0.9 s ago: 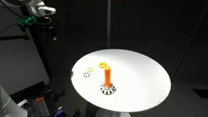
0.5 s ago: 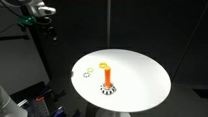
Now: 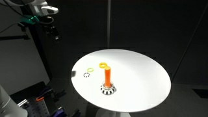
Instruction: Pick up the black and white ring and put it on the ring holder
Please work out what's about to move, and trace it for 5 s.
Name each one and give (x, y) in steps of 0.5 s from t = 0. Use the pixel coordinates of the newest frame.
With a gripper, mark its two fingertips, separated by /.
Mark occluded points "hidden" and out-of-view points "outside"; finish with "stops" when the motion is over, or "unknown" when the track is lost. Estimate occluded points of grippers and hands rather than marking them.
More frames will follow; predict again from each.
gripper: (57, 43)/(51, 40) (64, 43)/(59, 40) (73, 47)/(67, 44) (78, 49)/(72, 46) (79, 51)/(73, 48) (83, 58)/(77, 56) (87, 65)/(81, 62) (89, 71)/(83, 67) (89, 75)/(83, 71) (90, 76)/(84, 72) (90, 77)/(85, 74)

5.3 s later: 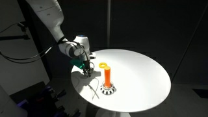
small black and white ring: (87, 75) (89, 71) (91, 66) (94, 63) (99, 60) (103, 60) (106, 63) (107, 66) (107, 69) (107, 84) (107, 84)
gripper: (90, 77)/(85, 74) (91, 72)/(87, 69) (93, 68)/(89, 65) (96, 65)/(92, 62) (102, 63)/(98, 59) (106, 63)/(102, 59) (109, 66)/(105, 61) (109, 70)/(105, 65) (108, 72)/(105, 66) (108, 70)/(103, 63) (102, 64)/(96, 57)

